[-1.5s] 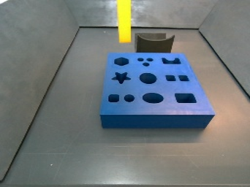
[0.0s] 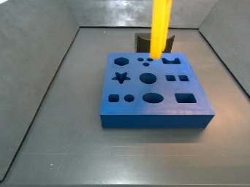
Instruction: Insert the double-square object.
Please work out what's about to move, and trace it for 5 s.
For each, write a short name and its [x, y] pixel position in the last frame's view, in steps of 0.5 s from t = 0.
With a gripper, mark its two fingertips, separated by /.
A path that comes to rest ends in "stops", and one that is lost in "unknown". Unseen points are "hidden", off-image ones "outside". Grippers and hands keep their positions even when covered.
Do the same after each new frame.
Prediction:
yellow double-square peg: [161, 16] [171, 16] [180, 16] [190, 23] [195, 30] [196, 36] [195, 40] [191, 47] [185, 51] [181, 62] [178, 70]
gripper: outside outside outside [201, 3]/outside [204, 16]/[192, 11] [203, 23]/[195, 17] [201, 28]/[195, 21] [197, 36]/[192, 28] [191, 38]/[186, 30] [186, 53]/[181, 44] [183, 61]/[179, 53]

